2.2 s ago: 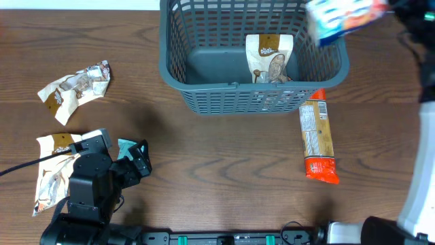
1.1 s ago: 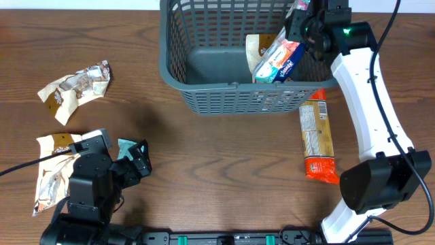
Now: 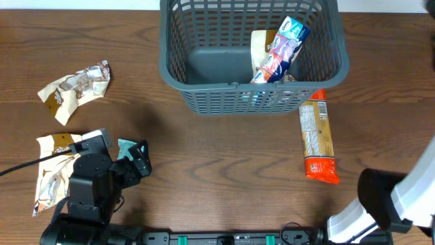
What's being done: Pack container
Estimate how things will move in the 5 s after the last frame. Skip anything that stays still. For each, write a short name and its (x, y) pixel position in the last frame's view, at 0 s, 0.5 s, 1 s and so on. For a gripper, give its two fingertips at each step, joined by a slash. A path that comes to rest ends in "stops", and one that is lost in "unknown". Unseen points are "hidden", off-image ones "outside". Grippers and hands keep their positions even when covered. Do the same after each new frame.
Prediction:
robot's right gripper: outside outside (395, 44)/outside (381, 68)/(422, 90) (370, 92)/(378, 127) (340, 110)/(335, 139) (348, 107)/(333, 132) (362, 121)/(365, 152) (346, 117)/(377, 135) (317, 119)/(349, 125) (310, 131)/(341, 135)

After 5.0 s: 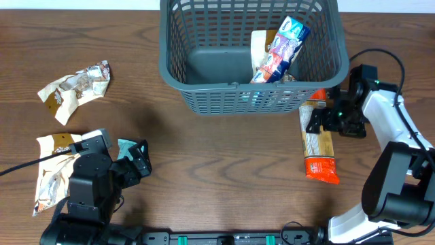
multicolored Kleenex tissue pack: (279, 55) (279, 55) (279, 55) (279, 55) (279, 55) (279, 55) (279, 55) (279, 55) (279, 55) (276, 58) (264, 66)
spaghetti pack with orange ends: (317, 135) (317, 135) (321, 133) (341, 136) (375, 130) (411, 71) (372, 11) (332, 23) (291, 35) (294, 47) (283, 60)
robot's right gripper: (311, 131)/(341, 134) (307, 138)/(337, 143) (318, 142)/(326, 144) (326, 139)/(327, 139) (375, 141)/(376, 142) (427, 58)/(429, 59) outside (290, 19)/(291, 19) (290, 41)/(291, 41) (293, 52)/(298, 53) (276, 41)/(310, 45)

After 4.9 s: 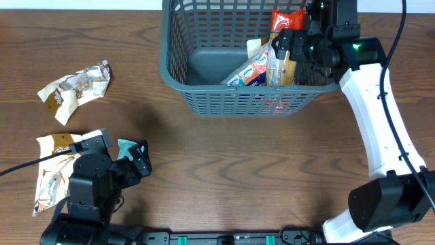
robot's left gripper: (105, 155)/(142, 145) (105, 155)/(142, 145) (108, 155)/(144, 145) (102, 125)/(135, 113) (84, 107)/(114, 83) (95, 131)/(109, 99) (101, 109)/(114, 79) (80, 82)/(94, 48) (57, 95)/(55, 57) (59, 102)/(55, 65) (68, 95)/(62, 61)
robot's right gripper: (277, 43)/(311, 47) outside outside (419, 30)/outside (415, 39)/outside (414, 41)/outside (413, 40)/outside (412, 40)/outside (412, 40)/outside (414, 49)/outside (408, 55)/outside

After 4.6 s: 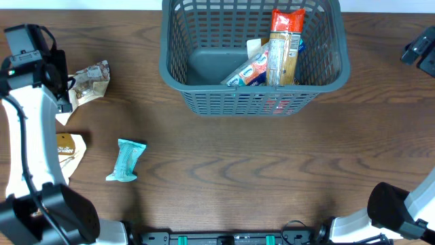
robot's left gripper: (60, 101)/(56, 64) (69, 94)/(63, 60) (75, 104)/(64, 73) (80, 106)/(64, 79) (80, 106)/(62, 80) (84, 103)/(68, 76) (90, 109)/(76, 82) (82, 97)/(63, 71) (74, 98)/(53, 71) (82, 107)/(64, 82) (83, 108)/(66, 84)
robot's right gripper: (410, 52)/outside (408, 55)/outside (408, 54)/outside (404, 53)/outside (403, 53)/outside (403, 53)/outside (400, 52)/outside (395, 50)/(434, 76) (394, 49)/(432, 75) stops

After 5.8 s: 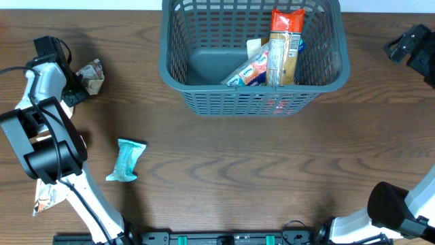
crumpled cream and brown pouch: (75, 88) (97, 69) (114, 38) (144, 24) (192, 33) (220, 51) (217, 70) stops
robot's left gripper: (78, 94)/(77, 94) (83, 92)/(83, 91) (101, 39)/(101, 39) (136, 14)/(136, 14) (203, 25)/(203, 24) (199, 34)/(220, 25) (186, 27)/(218, 20) (70, 72)/(120, 52) (1, 176)/(11, 123) (25, 183)/outside (50, 179)/(20, 157)
robot's right gripper: (392, 49)/(430, 75) (392, 49)/(430, 75) (393, 49)/(430, 75) (394, 50)/(433, 76) (395, 50)/(433, 76) (395, 51)/outside (397, 53)/outside (407, 56)/outside stops

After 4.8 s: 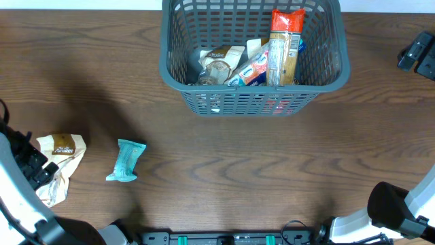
cream and brown pouch: (57, 171) (57, 171) (57, 171) (57, 171) (57, 171) (57, 171) (57, 171) (56, 166) (54, 161) (57, 83) (65, 37)
robot's left gripper: (47, 180)/(19, 154) (58, 184)/(30, 163) (58, 189)/(32, 167) (62, 169)/(33, 150) (69, 173)/(37, 161) (74, 180)/(45, 168) (75, 186)/(48, 174) (57, 182)/(57, 181) (50, 165)/(50, 165) (40, 89)/(40, 88) (97, 14)/(97, 14)

